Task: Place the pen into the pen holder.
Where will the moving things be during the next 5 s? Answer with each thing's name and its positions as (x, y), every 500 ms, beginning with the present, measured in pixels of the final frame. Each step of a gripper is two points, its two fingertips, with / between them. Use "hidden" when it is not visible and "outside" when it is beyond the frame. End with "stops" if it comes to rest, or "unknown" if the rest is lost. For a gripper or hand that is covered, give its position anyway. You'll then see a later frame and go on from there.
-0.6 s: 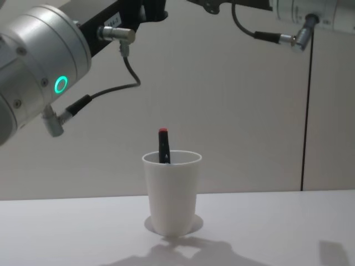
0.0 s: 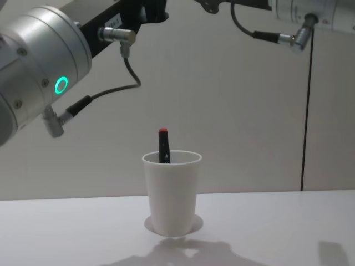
black pen: hidden hidden hidden (152, 2) (170, 1) (209, 0) (231, 2) (216, 25) (185, 80) (166, 129) (158, 179)
right gripper: outside outside outside outside outside outside outside outside (180, 51)/(172, 55) (158, 94)/(149, 94) (153, 101)/(137, 101)

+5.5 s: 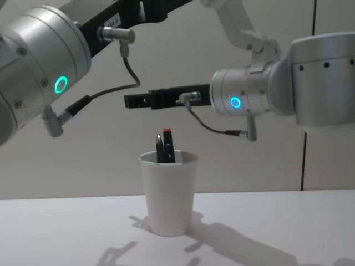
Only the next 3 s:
left gripper: outside outside (194, 0)/(136, 0) (187, 77)/(130, 63) (179, 127)/(125, 107) (176, 139)/(123, 119) (176, 139)/(123, 119)
right gripper: (151, 99)/(126, 101) (179, 61)/(150, 63) (211, 37)/(181, 40) (237, 55)/(205, 55) (275, 79)/(234, 84) (313, 106)/(265, 113) (343, 129)/(292, 136)

